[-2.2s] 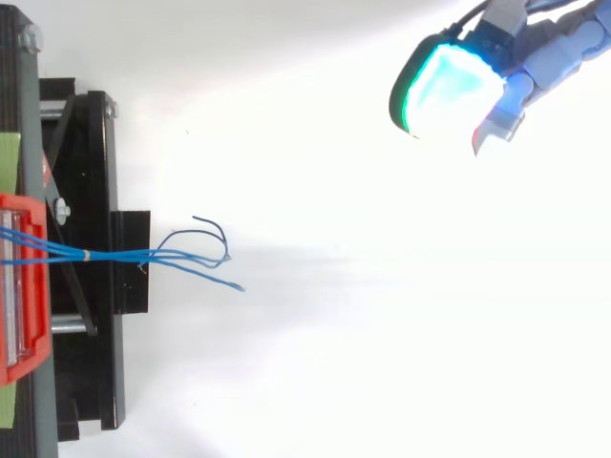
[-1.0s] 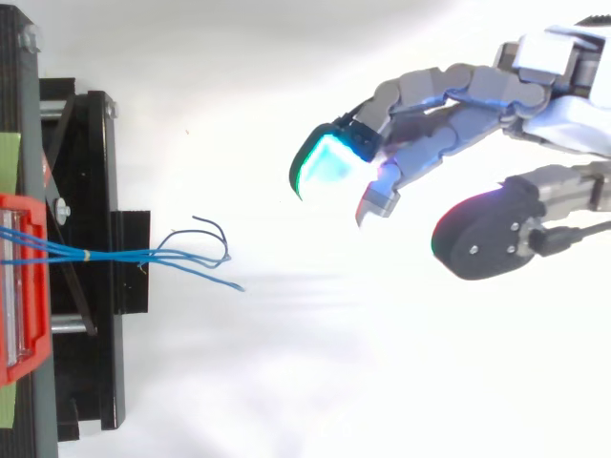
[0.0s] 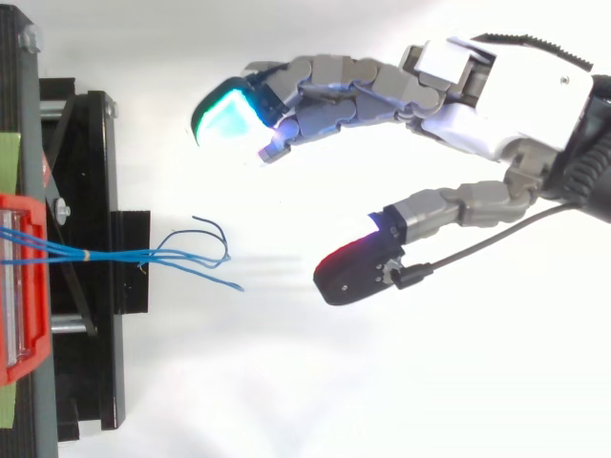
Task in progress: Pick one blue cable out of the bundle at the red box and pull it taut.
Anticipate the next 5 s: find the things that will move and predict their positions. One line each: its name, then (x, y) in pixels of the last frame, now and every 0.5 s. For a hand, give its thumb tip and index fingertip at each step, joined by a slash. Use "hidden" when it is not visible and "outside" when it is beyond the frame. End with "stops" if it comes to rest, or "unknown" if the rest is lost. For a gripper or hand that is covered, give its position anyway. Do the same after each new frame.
blue cable: (143, 254) (143, 254) (143, 254) (143, 254) (143, 254) (144, 254) (141, 273) (139, 290) (140, 294) (139, 300) (145, 311)
blue cable: (134, 256) (134, 256) (134, 256) (134, 256) (134, 256) (134, 256) (134, 276) (135, 293) (136, 297) (136, 302) (143, 313)
blue cable: (139, 260) (139, 260) (139, 260) (139, 260) (139, 260) (140, 261) (139, 279) (139, 296) (140, 300) (139, 304) (147, 316)
robot hand: (319, 275)/(207, 139) (218, 277)/(130, 170) (156, 281)/(83, 197) (153, 293)/(87, 223) (154, 306)/(104, 251) (143, 307)/(106, 260) (123, 307)/(94, 277) (119, 315)/(95, 292) (119, 321)/(99, 296) (125, 324)/(110, 305) (150, 337)/(140, 319)

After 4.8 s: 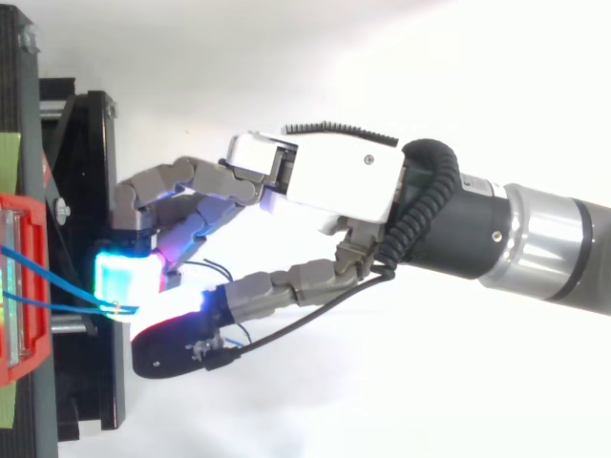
blue cable: (138, 308) (156, 316) (161, 314) (155, 319) (142, 321) (141, 316) (139, 311) (138, 311) (138, 314) (138, 322) (139, 330)
blue cable: (136, 310) (153, 318) (159, 316) (152, 320) (139, 324) (137, 322) (136, 319) (136, 319) (137, 322) (138, 329) (138, 336)
blue cable: (139, 313) (158, 321) (164, 319) (157, 323) (144, 326) (141, 323) (139, 318) (139, 318) (139, 322) (139, 332) (139, 342)
robot hand: (136, 333)/(123, 315) (173, 343)/(165, 324) (182, 342)/(174, 323) (192, 350)/(177, 325) (196, 356)/(177, 327) (188, 329)/(171, 297) (180, 309)/(154, 263) (161, 336)/(130, 282) (149, 355)/(117, 302) (148, 361)/(120, 323) (147, 367)/(122, 345)

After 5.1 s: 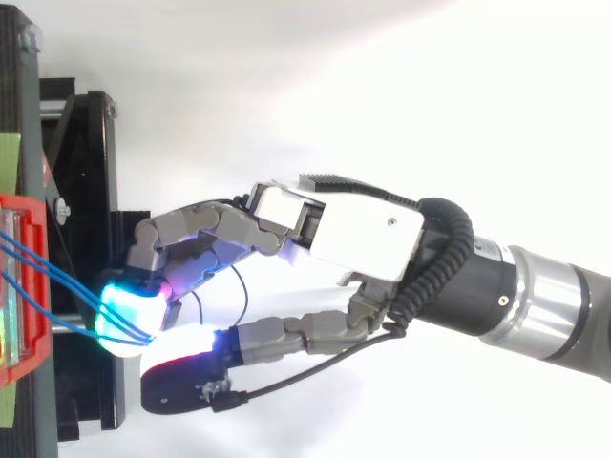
blue cable: (139, 331) (165, 306) (173, 302) (176, 305) stops
blue cable: (138, 338) (164, 316) (171, 313) (173, 317) (176, 318) stops
blue cable: (139, 343) (162, 325) (169, 323) (171, 325) (173, 325) (172, 327) (173, 328) (172, 330) stops
robot hand: (147, 368)/(122, 349) (186, 355)/(164, 333) (199, 367)/(175, 333) (206, 391)/(177, 337) (194, 367)/(179, 337) (199, 379)/(181, 339) (198, 384)/(181, 341) (195, 374)/(180, 343) (209, 386)/(180, 343) (200, 388)/(180, 344) (192, 374)/(180, 345)

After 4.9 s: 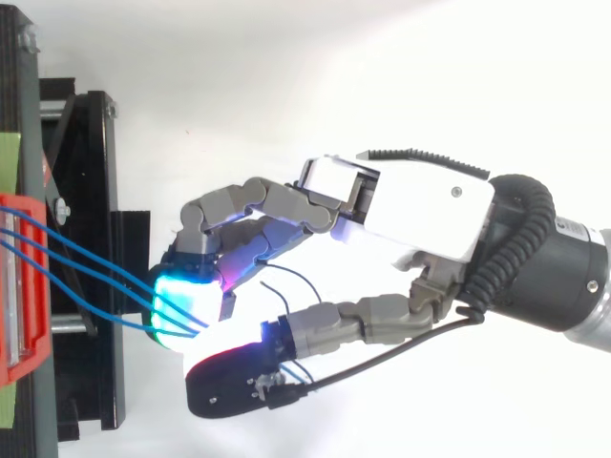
robot hand: (189, 370)/(180, 344) (202, 390)/(180, 346) (204, 408)/(177, 347) (201, 404)/(180, 349) (197, 399)/(184, 350) (194, 394)/(187, 351) (183, 361)/(186, 351) (188, 374)/(186, 353) (192, 382)/(188, 354) (195, 389)/(191, 355) (215, 424)/(192, 356)

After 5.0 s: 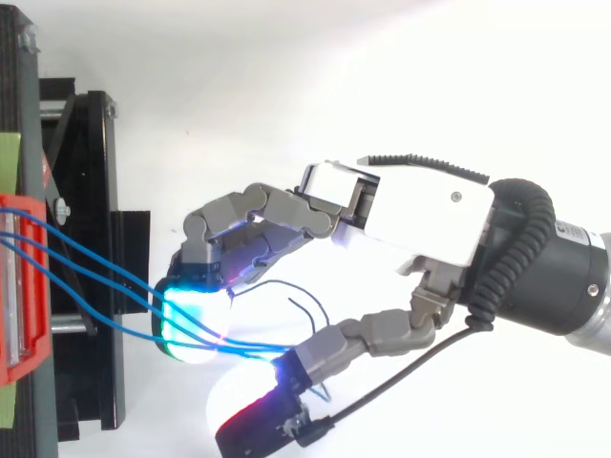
robot hand: (215, 424)/(192, 356) (189, 377)/(194, 356) (187, 371)/(194, 355) (188, 374)/(193, 355) (196, 392)/(195, 356) (212, 408)/(196, 356) (201, 403)/(196, 356) (198, 395)/(195, 356) (205, 409)/(196, 356) (193, 384)/(196, 354) (194, 372)/(198, 348)

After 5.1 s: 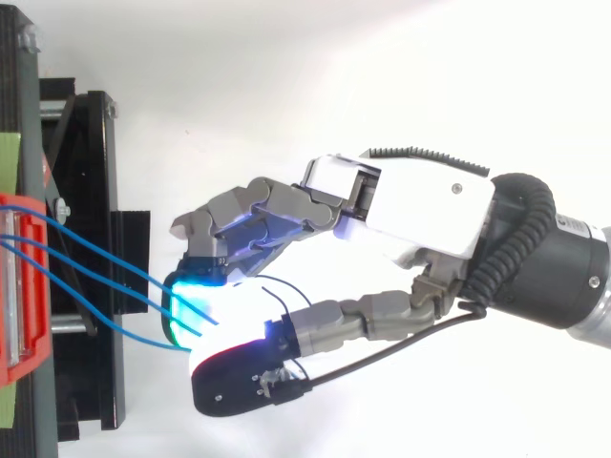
blue cable: (177, 322) (180, 331) (178, 330) (179, 329) (179, 329) (178, 330) (175, 334) (164, 341) (155, 347) (153, 346) (151, 344)
blue cable: (168, 346) (171, 355) (166, 354) (111, 323) (120, 328) (125, 328) (120, 324) stops
robot hand: (195, 369)/(199, 346) (202, 386)/(200, 354) (216, 390)/(200, 352) (218, 411)/(200, 352) (209, 397)/(201, 352) (207, 388)/(201, 352) (219, 406)/(198, 354) (209, 395)/(197, 352) (201, 383)/(197, 351) (197, 371)/(199, 348) (193, 360)/(201, 345)

